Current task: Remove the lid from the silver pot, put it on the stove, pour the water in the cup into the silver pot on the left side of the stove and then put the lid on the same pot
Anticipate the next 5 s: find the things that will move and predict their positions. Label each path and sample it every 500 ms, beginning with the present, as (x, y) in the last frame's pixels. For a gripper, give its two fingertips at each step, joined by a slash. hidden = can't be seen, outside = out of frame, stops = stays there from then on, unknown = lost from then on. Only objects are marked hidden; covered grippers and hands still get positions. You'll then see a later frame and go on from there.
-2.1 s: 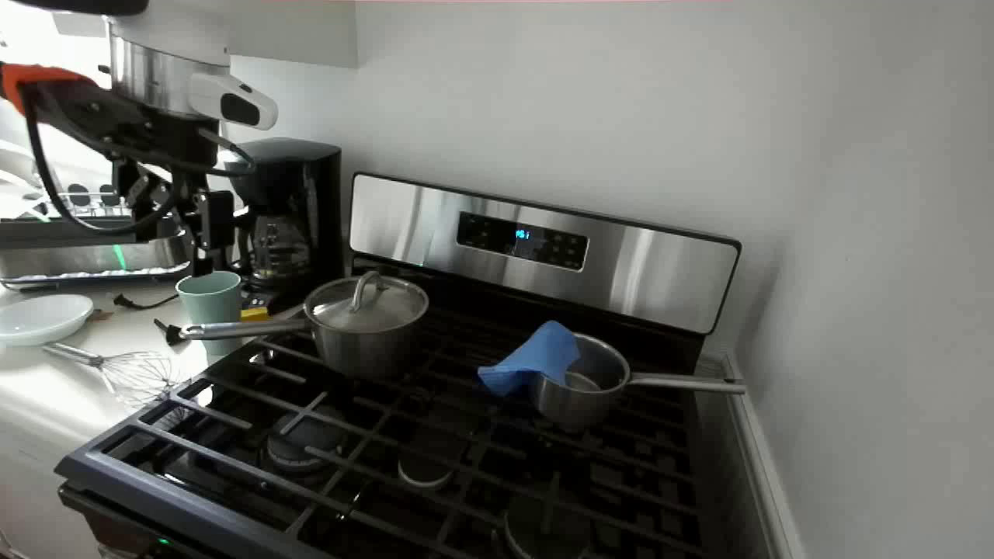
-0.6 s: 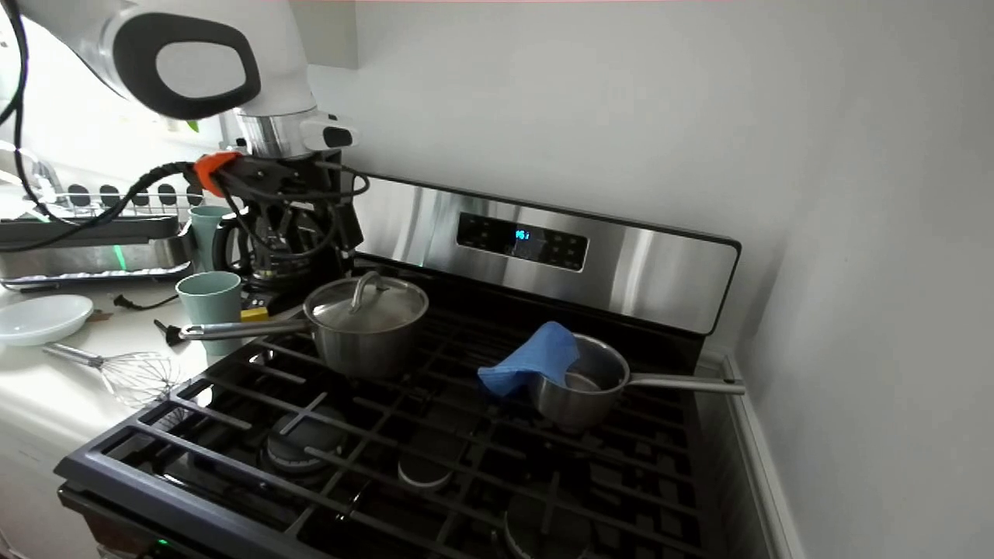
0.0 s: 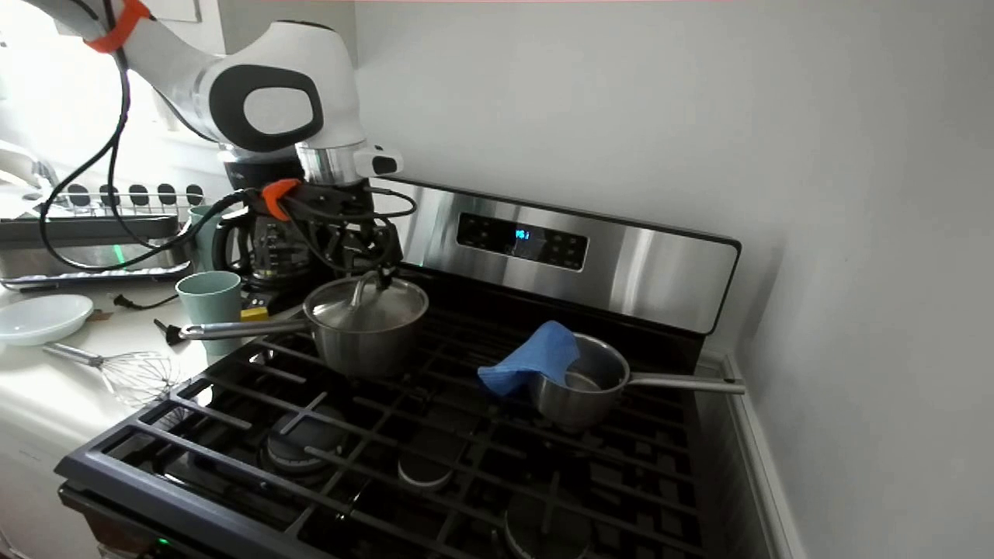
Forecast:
silver pot lid: (367, 301) (367, 301) (369, 300) (375, 292) (388, 282) (398, 295) (434, 339) (454, 402) (481, 431) (497, 462) (512, 493)
gripper: (387, 287)/(345, 278) (386, 299)/(365, 293) (375, 297)/(372, 296) (383, 286)/(379, 285) (398, 274)/(394, 272) (407, 286)/(403, 285) (445, 327)/(441, 324) (459, 390)/(456, 386) (484, 414)/(481, 409) (506, 472)/(503, 467) (519, 495)/(516, 489)

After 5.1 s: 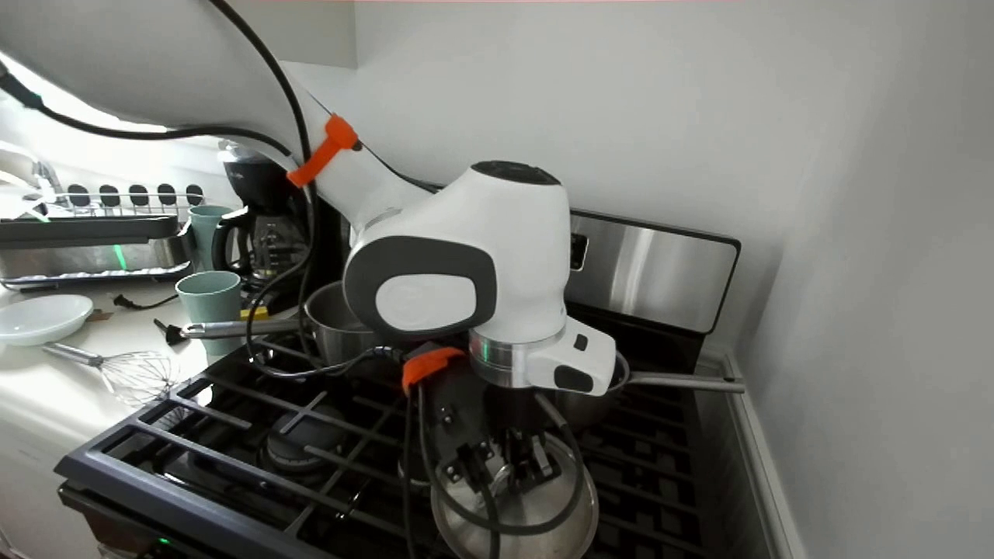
gripper: (520, 495)/(517, 489) (534, 498)/(522, 478) (540, 465)/(509, 420) (433, 388)/(401, 345) (308, 350)/(273, 310) (285, 341)/(246, 303) (256, 315)/(221, 276) (239, 294)/(195, 261) (249, 300)/(209, 270) (258, 312)/(237, 279) (257, 318)/(252, 285)

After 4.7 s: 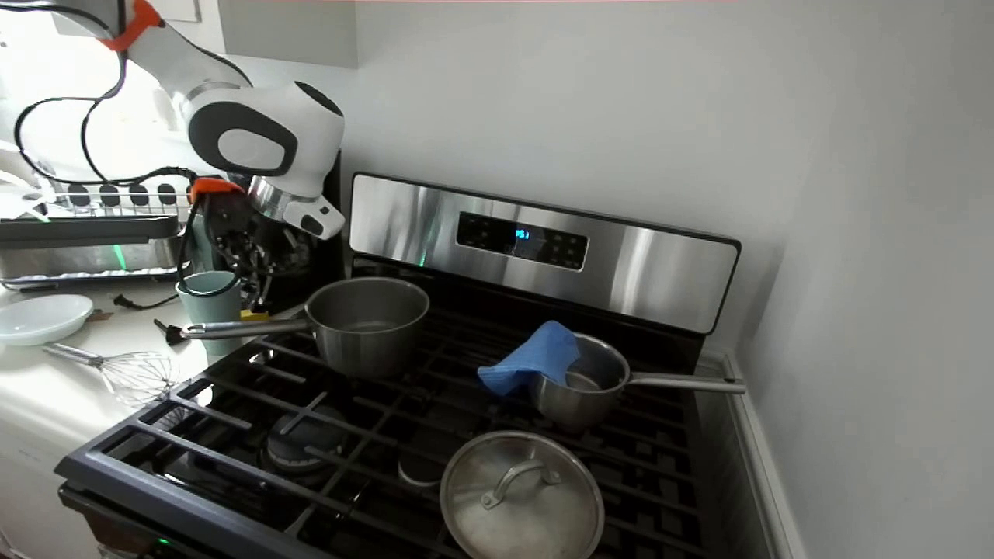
mint green cup: (213, 315) (213, 315) (212, 315) (210, 314) (208, 314) (208, 314) (208, 314) (209, 313) (212, 310) (217, 294) (225, 257)
gripper: (258, 313)/(243, 280) (258, 320)/(255, 288) (246, 326)/(252, 296) (231, 329)/(242, 300) (257, 311)/(260, 280) (265, 290)/(246, 257) (253, 301)/(214, 273) (257, 304)/(223, 289) (243, 306)/(235, 303) (243, 296)/(240, 296) (261, 242)/(259, 242)

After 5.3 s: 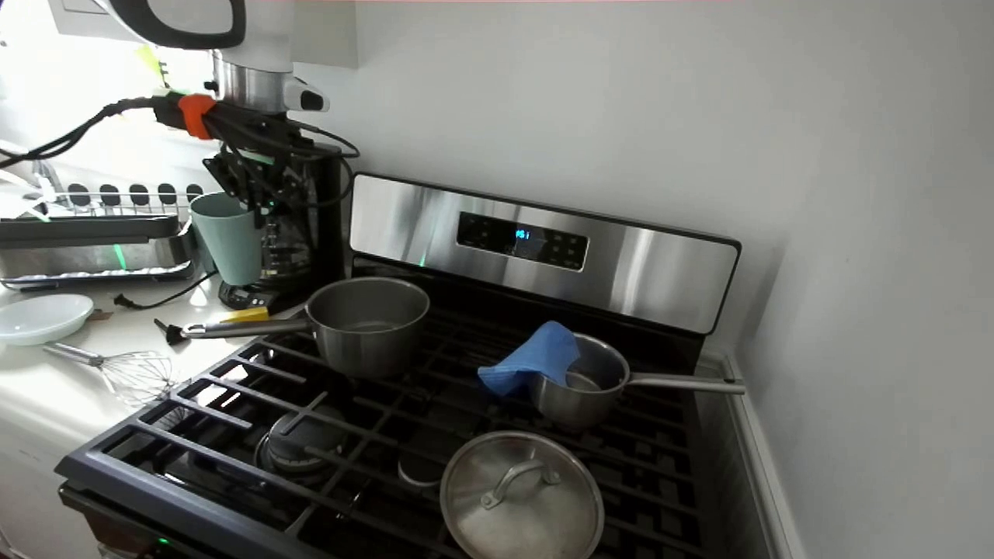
mint green cup: (230, 238) (279, 228) (328, 218) (371, 213) (390, 224) (401, 222) (408, 221) (413, 217) (416, 209) stops
gripper: (260, 228)/(258, 228) (287, 208)/(285, 207) (340, 182)/(338, 182) (387, 183)/(385, 184) (395, 195)/(393, 196) (400, 188)/(399, 190) (401, 191)/(399, 193) (400, 188)/(399, 190) (399, 180)/(399, 182) stops

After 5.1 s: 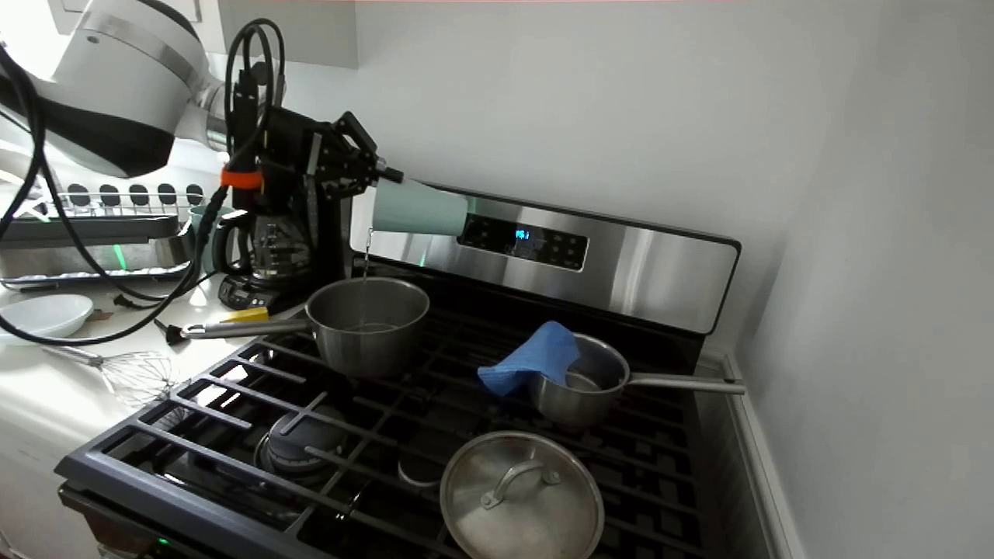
mint green cup: (418, 208) (419, 214) (412, 231) (381, 233) (346, 235) (287, 238) (230, 244) (187, 267) (181, 290) (186, 305) (188, 318)
gripper: (401, 179)/(401, 182) (404, 185)/(403, 188) (403, 201)/(402, 203) (385, 213)/(383, 214) (355, 205)/(353, 206) (307, 205)/(305, 206) (255, 222)/(253, 222) (216, 245)/(213, 245) (213, 274)/(211, 274) (217, 289)/(214, 289) (219, 303)/(216, 303)

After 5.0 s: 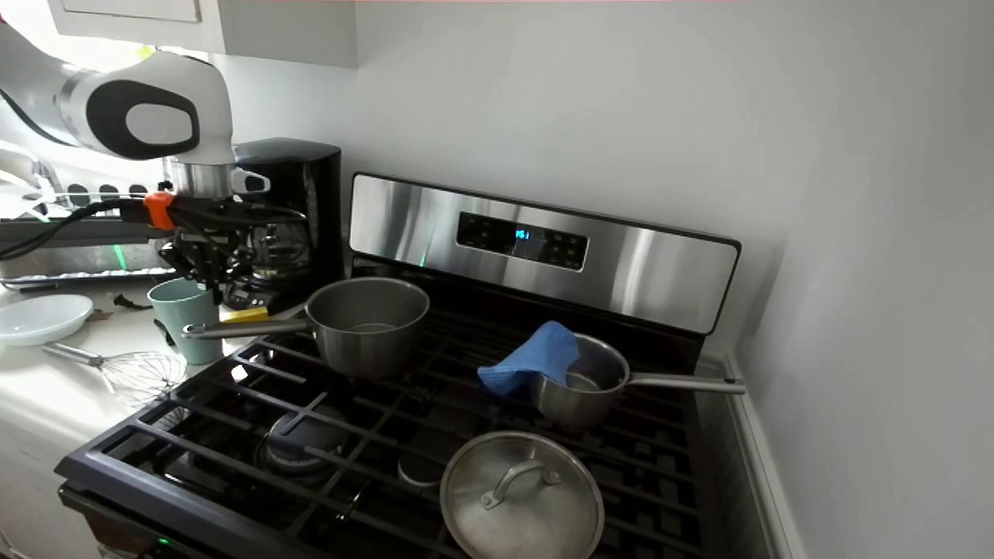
gripper: (219, 303)/(216, 303) (235, 301)/(205, 300) (259, 258)/(201, 256) (311, 214)/(255, 210) (393, 244)/(341, 238) (414, 277)/(364, 271) (436, 354)/(396, 329) (479, 415)/(443, 378) (522, 473)/(483, 430) (537, 510)/(507, 472) (529, 499)/(520, 488)

